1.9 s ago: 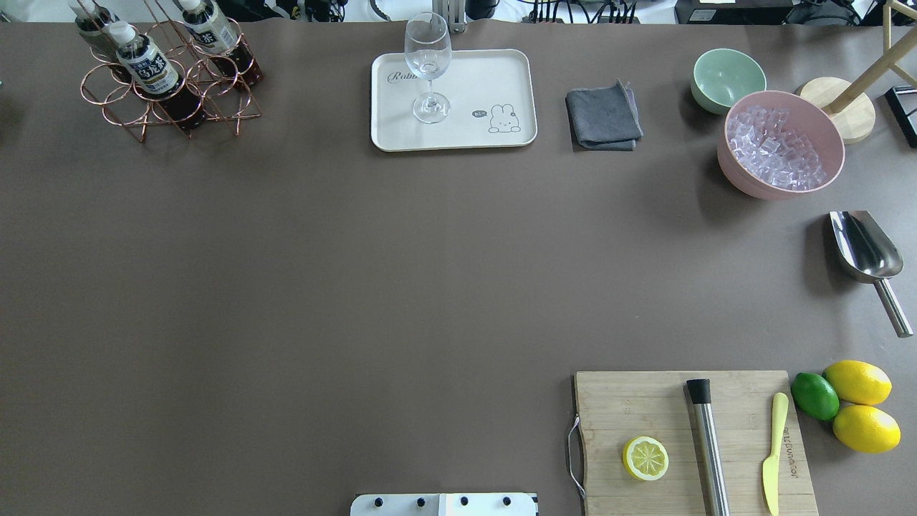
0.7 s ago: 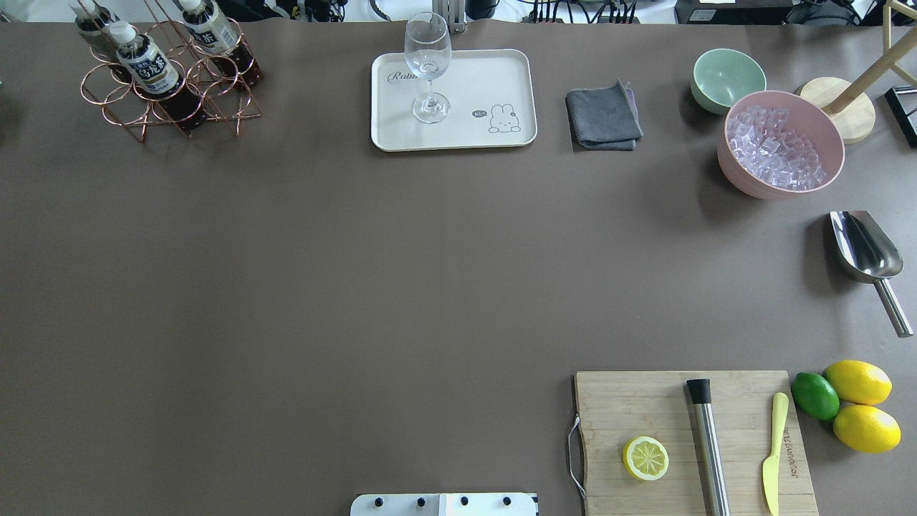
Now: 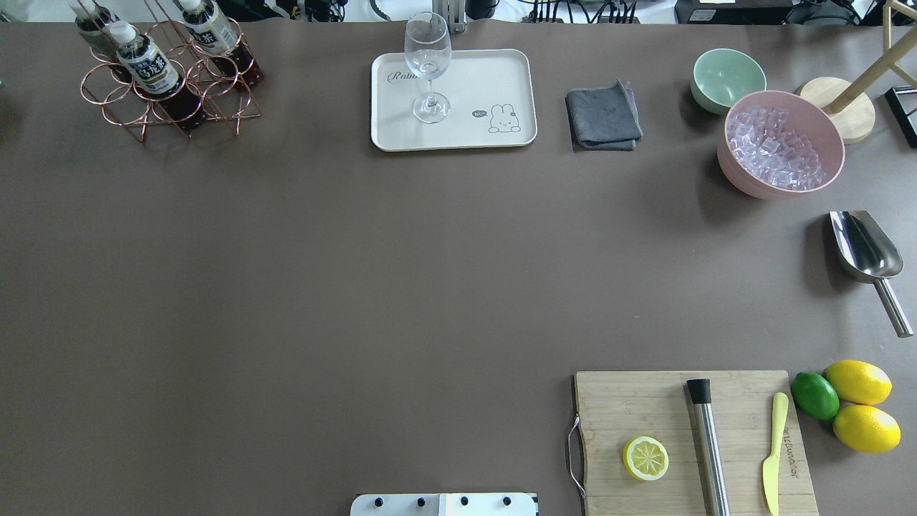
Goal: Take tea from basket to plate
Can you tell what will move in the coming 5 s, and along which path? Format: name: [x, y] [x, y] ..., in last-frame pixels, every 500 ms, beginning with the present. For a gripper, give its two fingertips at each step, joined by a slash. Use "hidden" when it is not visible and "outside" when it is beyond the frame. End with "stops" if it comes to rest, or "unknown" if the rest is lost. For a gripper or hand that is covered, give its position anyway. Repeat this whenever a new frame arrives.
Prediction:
copper wire basket: [168, 77] [168, 77] [165, 77] [144, 75] [106, 104] [129, 133] [234, 187] [324, 216] [395, 268] [409, 251] [403, 275]
tea bottle with white cap: [218, 37] [218, 37] [216, 37] [198, 33] [155, 49] [183, 76] [301, 138] [389, 170] [458, 226] [464, 197] [465, 232]
tea bottle with white cap: [158, 77] [158, 77] [155, 77] [132, 76] [87, 108] [112, 143] [226, 202] [319, 232] [388, 288] [404, 266] [399, 293]
tea bottle with white cap: [112, 43] [112, 44] [109, 45] [80, 49] [24, 90] [40, 113] [160, 152] [260, 182] [334, 231] [341, 212] [341, 236]
robot's left gripper: outside outside outside outside outside outside [158, 67]/[158, 84] [285, 118]/[285, 136] [355, 163]/[355, 180] [382, 181]/[384, 199] [390, 203]/[391, 220]
robot's right gripper: outside outside outside outside outside outside outside outside outside [869, 172]/outside [792, 179]/[850, 191]

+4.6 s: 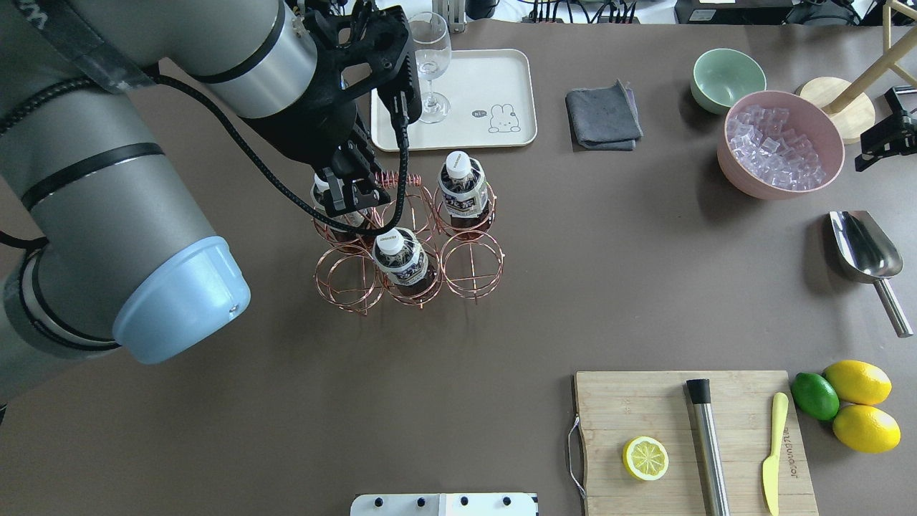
copper wire basket: [410, 248] [402, 279] [398, 299] [399, 300] [397, 298] [397, 298] [396, 298] [396, 298] [396, 298] [397, 299] [405, 299]
tea bottle with white cap: [464, 192] [465, 238] [466, 267] [466, 267] [465, 267] [464, 267] [463, 267] [463, 268] [460, 267] [462, 266] [482, 252]
tea bottle with white cap: [405, 262] [397, 298] [394, 321] [395, 322] [392, 321] [391, 321] [390, 322] [390, 322] [390, 322] [392, 321] [402, 319]
tea bottle with white cap: [341, 209] [341, 240] [341, 260] [341, 262] [341, 258] [340, 260] [340, 260] [340, 261] [340, 261] [340, 261] [348, 261]
robot's left gripper: [382, 184]/[384, 202] [393, 205]/[394, 222] stops
robot's right gripper: [859, 169]/outside [778, 177]/[836, 190] [691, 163]/[746, 187] [582, 182]/[638, 214] [487, 198]/[544, 231] [443, 192]/[497, 222] [427, 196]/[480, 225] [428, 209]/[477, 235] [429, 222]/[476, 246] [445, 236]/[467, 248] [480, 226]/[505, 237]

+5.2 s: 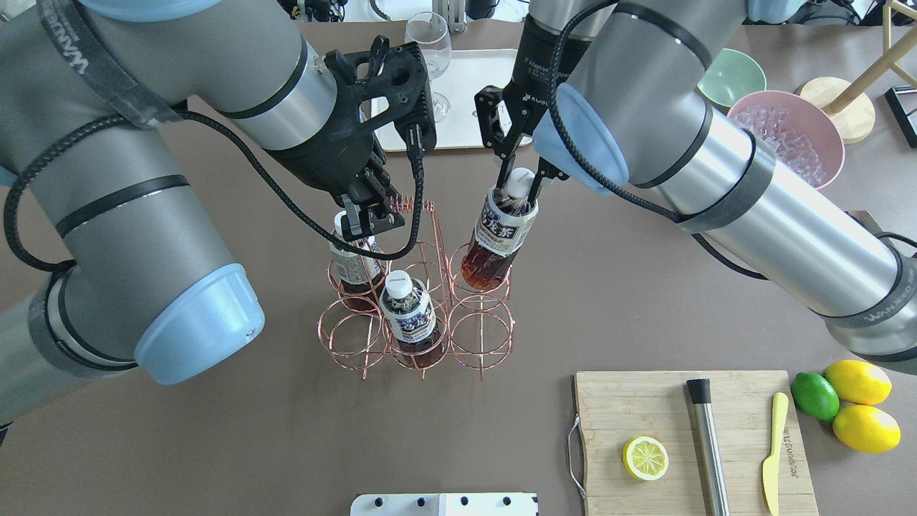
copper wire basket: [415, 298] [437, 254] [424, 285] [419, 280] [417, 269] [361, 232] [256, 181] [161, 145] [114, 119] [122, 78] [132, 65]
tea bottle with white cap: [500, 232] [503, 147] [503, 79] [507, 65] [515, 65] [523, 72] [514, 70] [504, 64] [499, 65] [491, 68] [490, 67]
tea bottle with white cap: [413, 318] [433, 271] [419, 306] [413, 301] [409, 291] [350, 257] [242, 201] [144, 161] [93, 128] [107, 85] [116, 67]
tea bottle with white cap: [357, 261] [369, 229] [356, 257] [361, 252] [358, 245] [279, 210] [167, 158] [68, 126] [31, 94] [62, 46] [76, 30]
robot's left gripper: [397, 209]/[398, 226] [391, 201]/[392, 219] [382, 200]/[384, 218] [384, 214]/[385, 232] [385, 214]/[386, 232] [296, 146]/[299, 165] [110, 78]/[116, 97] outside/[3, 47] outside outside outside
robot's right gripper: [506, 192]/[532, 204] [510, 99]/[537, 111] [495, 31]/[523, 43] [499, 14]/[525, 26] [514, 19]/[536, 28] [523, 43]/[545, 48] [510, 32]/[532, 34] [498, 30]/[519, 29] [494, 34]/[514, 33] [483, 29]/[513, 26] [498, 34]/[558, 30]

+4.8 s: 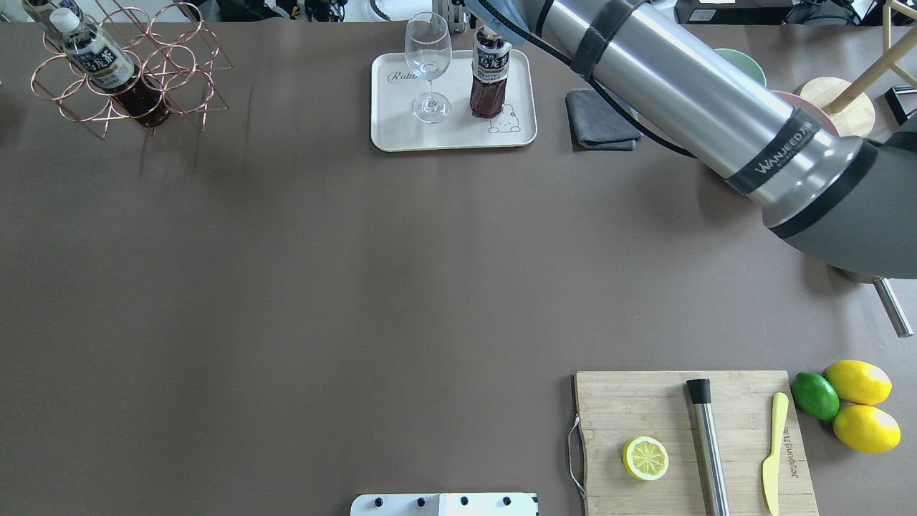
copper wire basket: [128, 66] [139, 66] [147, 74] [145, 78] [147, 82] stops
tea bottle with white cap: [112, 67] [123, 69] [128, 76] [128, 79] [131, 83] stops
tea bottle with white cap: [72, 30] [84, 31] [92, 36] [90, 36] [92, 40] [94, 45] stops
robot's right gripper: [476, 26]/[534, 22] [566, 67]/[626, 62] [761, 175]/[822, 170] outside outside outside outside outside outside outside outside

